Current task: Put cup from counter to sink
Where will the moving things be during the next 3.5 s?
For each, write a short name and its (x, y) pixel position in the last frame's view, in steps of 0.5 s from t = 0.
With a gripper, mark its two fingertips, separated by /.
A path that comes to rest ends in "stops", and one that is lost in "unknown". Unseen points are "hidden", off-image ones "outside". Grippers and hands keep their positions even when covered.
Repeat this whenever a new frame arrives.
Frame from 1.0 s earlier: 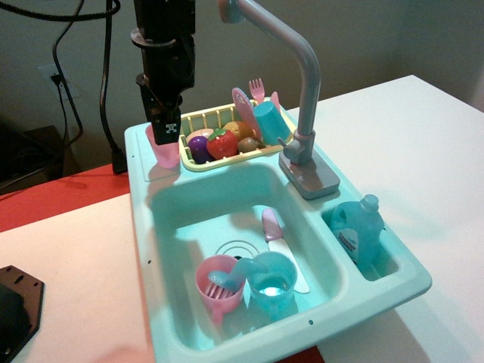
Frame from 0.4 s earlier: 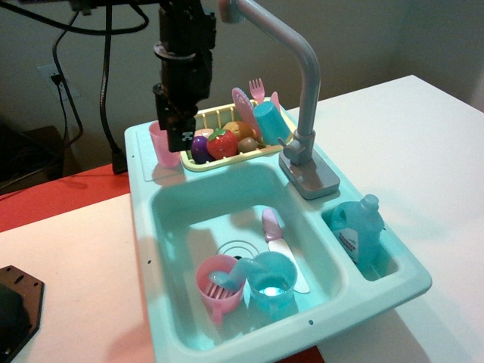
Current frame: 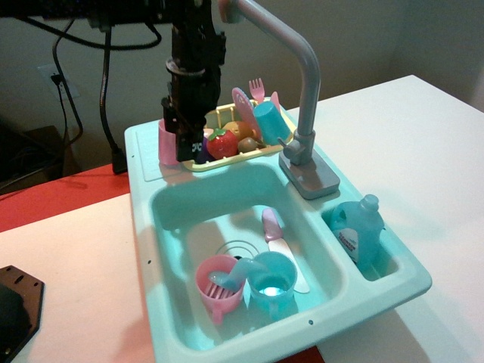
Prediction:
pink tumbler cup: (172, 141) (175, 143) (187, 140) (220, 159) (228, 206) (217, 229) (240, 222) (254, 217)
black robot gripper: (188, 160)/(179, 146) (186, 163)/(180, 150) (195, 155)/(189, 144) (229, 179)/(221, 166) (237, 234)/(228, 219) (232, 227)/(219, 216) (220, 213)/(208, 202) (177, 130)/(169, 121)

